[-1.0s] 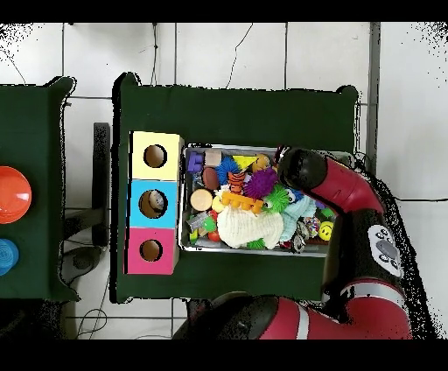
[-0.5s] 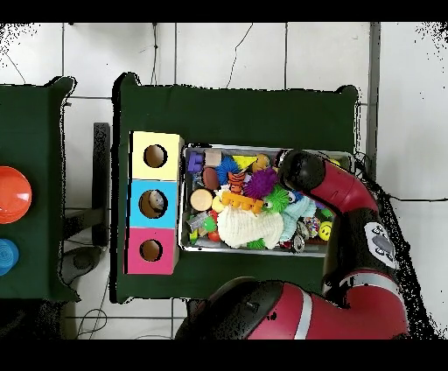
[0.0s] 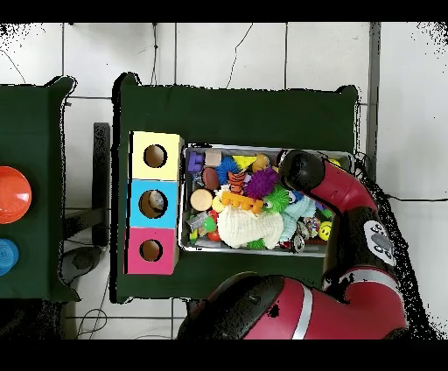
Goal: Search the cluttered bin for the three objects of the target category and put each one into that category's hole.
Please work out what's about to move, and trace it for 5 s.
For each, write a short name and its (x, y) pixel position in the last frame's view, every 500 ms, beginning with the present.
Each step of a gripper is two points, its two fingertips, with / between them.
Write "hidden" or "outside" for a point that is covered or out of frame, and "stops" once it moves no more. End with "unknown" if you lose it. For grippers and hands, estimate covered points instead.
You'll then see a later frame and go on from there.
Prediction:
robot gripper: (278, 172)/(293, 178) (281, 174)/(289, 176) (281, 174)/(289, 176) (272, 172)/(281, 176) (251, 172)/(260, 176) (242, 175)/(252, 179) (235, 197)/(253, 203) (229, 212)/(248, 219) (234, 214)/(251, 220) (234, 211)/(251, 217) (233, 206)/(250, 212)

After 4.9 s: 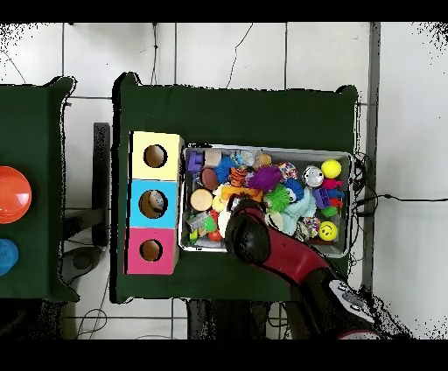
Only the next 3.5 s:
robot gripper: (235, 206)/(252, 211) (225, 209)/(242, 215) (211, 209)/(229, 215) (224, 189)/(243, 195) (234, 167)/(253, 173) (238, 153)/(257, 160) (245, 154)/(263, 160) (243, 162)/(260, 168)

